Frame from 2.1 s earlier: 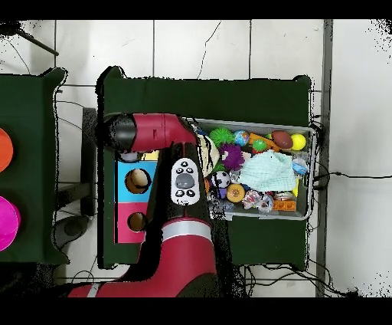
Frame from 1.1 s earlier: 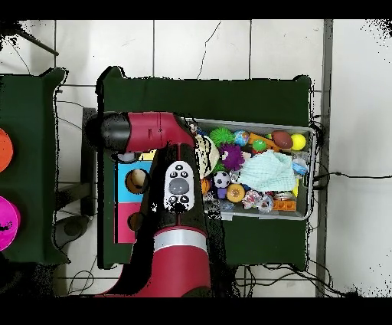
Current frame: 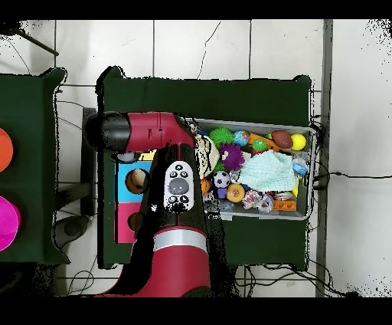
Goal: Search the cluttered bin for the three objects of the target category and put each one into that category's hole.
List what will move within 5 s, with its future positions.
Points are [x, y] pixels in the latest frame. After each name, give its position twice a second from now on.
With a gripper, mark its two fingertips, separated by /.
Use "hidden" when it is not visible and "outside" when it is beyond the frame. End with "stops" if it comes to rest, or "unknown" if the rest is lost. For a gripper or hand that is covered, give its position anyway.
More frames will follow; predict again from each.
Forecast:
gripper: [142, 145]/[143, 145] [137, 143]/[146, 143] [137, 143]/[146, 143] [137, 143]/[146, 143] [136, 145]/[147, 145] [138, 145]/[151, 146] [138, 144]/[151, 145] [143, 143]/[156, 144] [154, 147]/[167, 148] [165, 151]/[178, 153] [179, 155]/[192, 157]

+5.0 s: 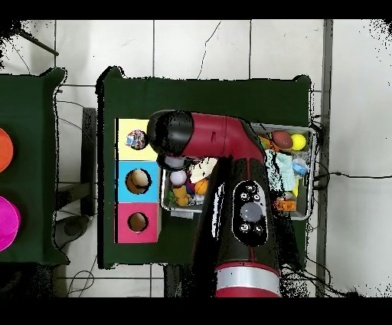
gripper: [180, 155]/[193, 157] [189, 155]/[202, 158] [189, 156]/[202, 158] [183, 155]/[196, 157] [174, 155]/[186, 157] [161, 156]/[174, 157] [147, 157]/[160, 158] [131, 158]/[144, 159] [133, 157]/[135, 157] [137, 153]/[137, 153] [138, 152]/[138, 152]

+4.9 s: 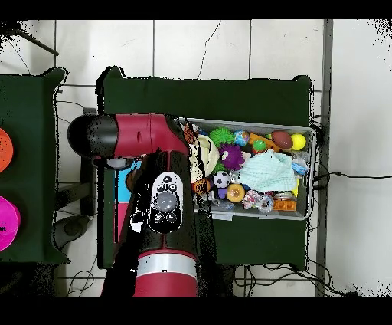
gripper: [138, 152]/[138, 152] [137, 149]/[137, 149] [136, 140]/[136, 140] [136, 138]/[136, 138] [139, 143]/[139, 143] [141, 142]/[141, 142] [139, 140]/[139, 140] [134, 144]/[134, 144] [136, 141]/[136, 141] [153, 139]/[153, 139] [179, 142]/[179, 142]

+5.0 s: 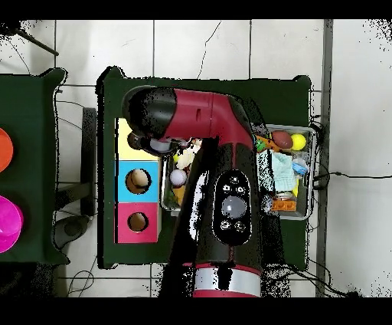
gripper: [179, 142]/[179, 142] [202, 142]/[202, 142] [210, 145]/[210, 145] [207, 145]/[207, 145] [204, 146]/[204, 146] [205, 154]/[205, 154] [210, 160]/[210, 160] [215, 159]/[215, 159] [212, 165]/[212, 165] [198, 164]/[198, 164] [186, 178]/[186, 178]

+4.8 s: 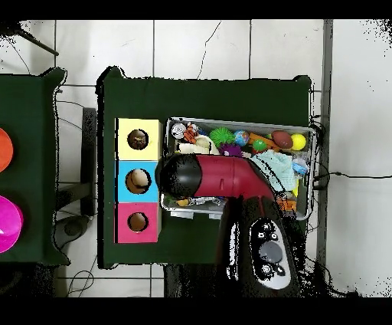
gripper: [191, 169]/[191, 169] [184, 183]/[184, 183] [186, 171]/[186, 171] [186, 160]/[186, 160] [188, 147]/[188, 147] [189, 140]/[189, 140] [191, 135]/[191, 135] [191, 133]/[191, 133] [187, 131]/[196, 132] stops

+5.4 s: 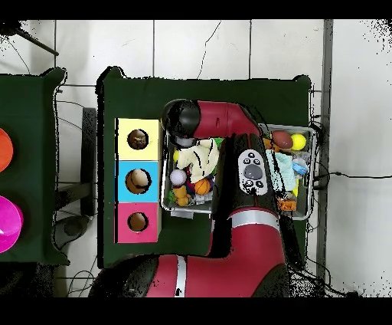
gripper: [185, 131]/[197, 133] [186, 130]/[198, 131] [187, 128]/[199, 129] [188, 127]/[200, 128] [188, 126]/[200, 128] [188, 127]/[200, 129] [188, 130]/[199, 132] [188, 129]/[200, 131] [194, 129]/[194, 129] stops

